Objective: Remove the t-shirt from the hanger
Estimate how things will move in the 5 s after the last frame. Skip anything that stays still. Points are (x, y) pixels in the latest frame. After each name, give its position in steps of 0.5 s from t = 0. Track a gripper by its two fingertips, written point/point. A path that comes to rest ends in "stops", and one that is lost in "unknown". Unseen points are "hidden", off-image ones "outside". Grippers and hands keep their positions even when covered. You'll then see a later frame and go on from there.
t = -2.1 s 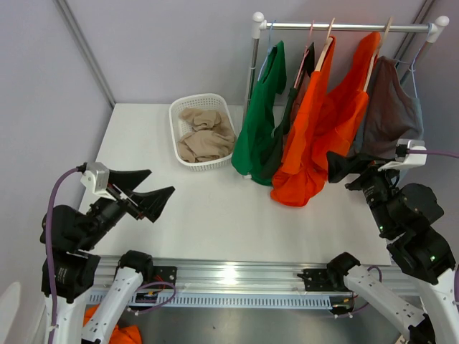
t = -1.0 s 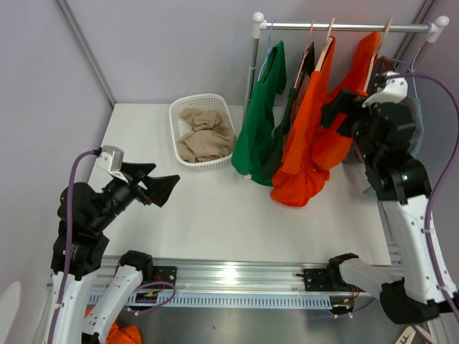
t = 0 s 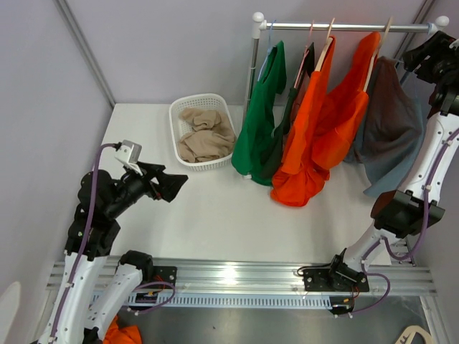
blue-grey t-shirt: (386, 125) (386, 125) (383, 126) (382, 121) (359, 148) (338, 175) (333, 176) (334, 173) (331, 175) (329, 179) (330, 195)
light blue wire hanger: (410, 75) (410, 75) (411, 67) (414, 61) (418, 85) hidden hidden hidden hidden hidden (366, 143)
robot's left gripper: (166, 166)/(187, 175) (170, 166)/(191, 173) (171, 166)/(192, 174) (172, 165)/(192, 175) (173, 166)/(192, 176) (204, 168)/(220, 191) (261, 179)/(277, 206) (279, 178)/(295, 206) (295, 186)/(304, 205) (304, 201)/(304, 201) (300, 247)/(300, 247)
robot's right gripper: (406, 54)/(423, 61) (409, 63)/(411, 64) (408, 58)/(408, 58) (410, 52)/(410, 52) (415, 85)/(415, 85) (373, 124)/(373, 124) (369, 126)/(369, 126) (369, 119)/(369, 119) (365, 119)/(365, 119) (367, 120)/(367, 120) (384, 124)/(384, 124)

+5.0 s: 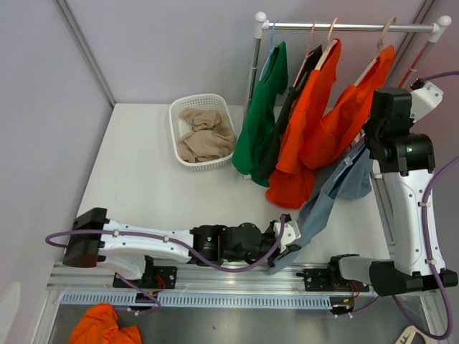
blue-grey t-shirt: (330, 196) (329, 191) (330, 189) (328, 183) (322, 181) (299, 178) (250, 193) (216, 151) (205, 119) (199, 104) (188, 110)
light blue wire hanger: (366, 143) (371, 148) (378, 158) (363, 156) (376, 167) (367, 147) (382, 131) (394, 110) (396, 95) (397, 82) (399, 70)
orange t-shirt on wooden hanger: (346, 110) (346, 108) (346, 108) (350, 102) (351, 101) (350, 105) (347, 114) stops
robot's left gripper: (300, 247)/(300, 247) (321, 193)/(321, 193) (298, 231)/(298, 231) (312, 200)/(312, 200) (298, 195)/(298, 195) (272, 166)/(272, 166) (233, 113)/(233, 113) (201, 58)/(201, 58) (197, 5)/(197, 5) outside (172, 8)/(172, 8)
robot's right gripper: (383, 125)/(383, 125) (371, 136)/(371, 136) (395, 130)/(395, 130) (361, 137)/(361, 137) (387, 139)/(387, 139) (388, 112)/(388, 112) (401, 98)/(401, 98) (404, 89)/(404, 89) (399, 79)/(399, 79) (401, 61)/(401, 61) (404, 45)/(404, 45)

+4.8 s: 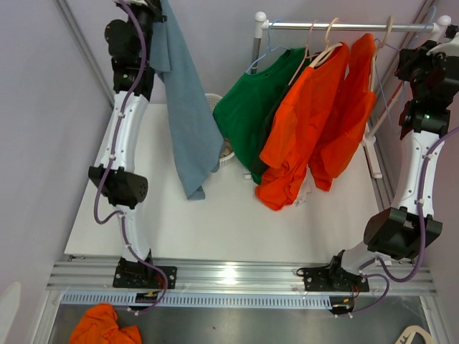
blue-grey t-shirt: (187, 104) (190, 122) (192, 137) (195, 140) stops
orange t-shirt on wooden hanger: (348, 111) (348, 111) (348, 111) (348, 111) (348, 111) (348, 111) (348, 111) (348, 111) (348, 111) (354, 108) (364, 110)
robot's left gripper: outside (185, 33)/(185, 33) (211, 82)/(211, 82) (197, 89)/(218, 82) (177, 76)/(202, 68) (176, 98)/(201, 91) (182, 113)/(206, 106) (183, 110)/(206, 104) (183, 107)/(206, 100) (185, 106)/(208, 100) (188, 106)/(210, 101)
robot's right gripper: (404, 51)/(404, 51) (400, 46)/(400, 46) (394, 59)/(398, 60) (403, 51)/(424, 58) (390, 50)/(419, 59) (329, 59)/(352, 64) (342, 53)/(367, 59) (359, 52)/(384, 59) (362, 62)/(374, 65) (378, 67)/(381, 68) (394, 67)/(406, 73)

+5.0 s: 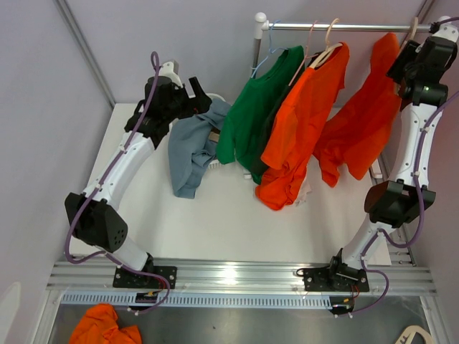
light blue wire hanger: hidden (412, 77) (412, 77) (412, 77) (412, 77) (412, 77) (413, 79) hidden (402, 80) stops
white t-shirt with dark green sleeves: (285, 125) (285, 125) (285, 125) (285, 125) (286, 124) (291, 118) stops
orange t-shirt on wooden hanger: (300, 125) (300, 125) (300, 125) (300, 125) (302, 125) (312, 123) (324, 126) (343, 128) stops
robot's right gripper: (393, 67)/(406, 72) (395, 55)/(414, 63) (345, 59)/(363, 65) (318, 55)/(333, 59) (316, 52)/(326, 55) (328, 55)/(332, 56) (346, 58)/(348, 58) (394, 64)/(396, 65) (391, 57)/(409, 64) (374, 44)/(395, 49) (309, 62)/(324, 63)

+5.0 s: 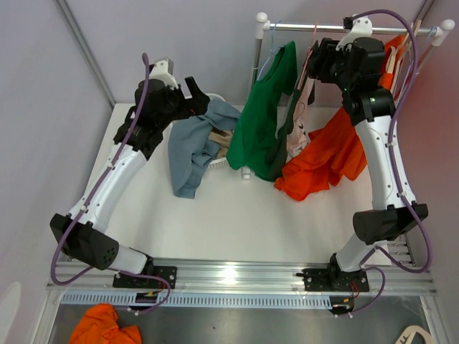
white t-shirt with dark green sleeves: (295, 118) (295, 118) (298, 118) (299, 119) (296, 118) (296, 118) (296, 118) (296, 118) (297, 125) (298, 132) (291, 149)
robot's left gripper: (184, 102)/(208, 98) (184, 111)/(209, 108) (185, 113)/(209, 109) (185, 113)/(209, 109) (185, 114)/(209, 110) (183, 114)/(207, 110) (183, 115)/(207, 111) (181, 115)/(206, 111) (182, 115)/(206, 112) (187, 113)/(213, 115) (234, 168)/(256, 192)
robot's right gripper: (309, 62)/(324, 63) (292, 55)/(305, 55) (297, 62)/(307, 63) (292, 60)/(309, 61) (294, 54)/(312, 55) (299, 56)/(316, 58) (307, 53)/(321, 55) (312, 54)/(312, 54) (312, 49)/(312, 49) (326, 58)/(326, 58) (325, 89)/(325, 89)

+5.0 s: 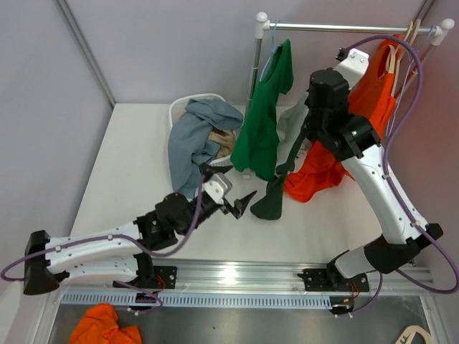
light blue wire hanger: (404, 80) (404, 80) (405, 80) (405, 80) (407, 80) (409, 78) (409, 78) (412, 80) stops
white t-shirt with dark green sleeves: (291, 149) (295, 150) (294, 150) (293, 149) (291, 150) (289, 174) (288, 175) (289, 171) (282, 171) (266, 161) (226, 156)
pink wire hanger: hidden (312, 120) (308, 122) (307, 120) (304, 116) (298, 133) (301, 133) (315, 133) (324, 148) (333, 126) (341, 109)
orange t-shirt on wooden hanger: (366, 112) (367, 112) (367, 112) (367, 112) (367, 112) (373, 113) stops
robot's left gripper: (233, 165)/(255, 189) (257, 185)/(277, 210) (276, 176)/(292, 195) (284, 190)/(289, 196) (284, 201)/(284, 201) (286, 239)/(286, 239) (280, 221)/(280, 221) (285, 226)/(285, 226) (281, 164)/(281, 164) (268, 164)/(268, 164) (191, 90)/(191, 90)
robot's right gripper: (324, 89)/(324, 89) (327, 93)/(327, 93) (322, 96)/(322, 96) (318, 94)/(318, 94) (320, 86)/(320, 86) (312, 84)/(312, 84) (320, 81)/(320, 81) (318, 83)/(318, 83) (325, 106)/(325, 106) (340, 86)/(340, 86) (346, 68)/(346, 68)

